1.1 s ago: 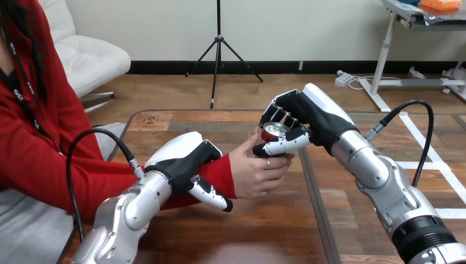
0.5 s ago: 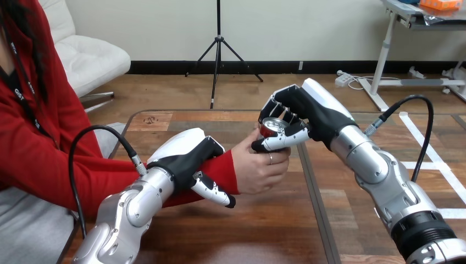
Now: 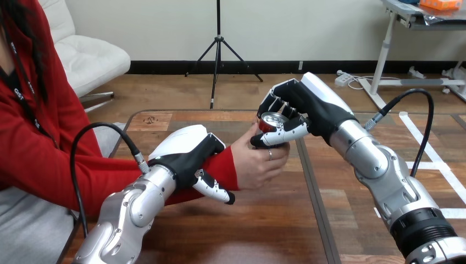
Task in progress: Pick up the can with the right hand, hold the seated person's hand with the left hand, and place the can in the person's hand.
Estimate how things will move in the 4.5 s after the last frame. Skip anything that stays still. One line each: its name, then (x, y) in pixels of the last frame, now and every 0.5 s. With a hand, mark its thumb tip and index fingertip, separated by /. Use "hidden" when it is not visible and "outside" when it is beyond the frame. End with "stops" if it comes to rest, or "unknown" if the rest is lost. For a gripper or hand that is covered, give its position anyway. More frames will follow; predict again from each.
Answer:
red and silver drink can: (272, 134) (276, 134) (283, 133) (292, 134) (292, 142) (264, 155) (221, 159) hidden (159, 157) (155, 160)
left robot hand: (232, 199)/(225, 150) (235, 194)/(229, 146) (241, 189)/(237, 141) (258, 181)/(258, 125) (283, 163)/(272, 101) (289, 143)/(270, 82) (280, 129)/(258, 71) (250, 121)/(236, 73) (209, 123)/(217, 89) (171, 126)/(196, 118)
right robot hand: (252, 141)/(258, 117) (244, 123)/(252, 99) (237, 104)/(246, 81) (236, 79)/(244, 66) (248, 62)/(247, 58) (260, 54)/(253, 51) (276, 60)/(260, 45) (308, 78)/(282, 53) (349, 119)/(307, 77) (371, 156)/(322, 108)
person's right hand: (256, 124)/(289, 144) (261, 124)/(293, 145) (267, 123)/(298, 146) (278, 122)/(307, 149) (281, 130)/(305, 158) (248, 150)/(273, 173) (194, 158)/(217, 178) (157, 166)/(174, 179) (148, 162)/(167, 175) (144, 161)/(171, 172)
person's left hand: (257, 120)/(285, 139) (261, 119)/(289, 137) (267, 118)/(294, 136) (281, 113)/(302, 137) (285, 118)/(300, 143) (263, 140)/(285, 160) outside outside outside outside

